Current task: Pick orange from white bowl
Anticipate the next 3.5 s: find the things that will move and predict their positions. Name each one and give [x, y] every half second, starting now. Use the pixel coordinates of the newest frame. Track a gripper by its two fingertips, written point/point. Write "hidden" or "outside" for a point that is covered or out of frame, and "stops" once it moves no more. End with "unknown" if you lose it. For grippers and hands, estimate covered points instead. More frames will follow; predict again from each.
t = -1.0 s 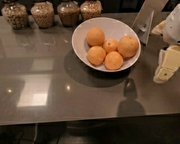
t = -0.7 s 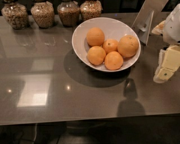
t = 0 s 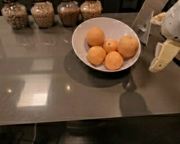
robot gripper: [150, 70]/[150, 21] [142, 64]/[141, 19] [134, 57]/[131, 16] [126, 57]/[123, 25] [123, 58]/[121, 32] [124, 59]/[121, 34] [125, 58]/[123, 36] [125, 57]/[123, 36]

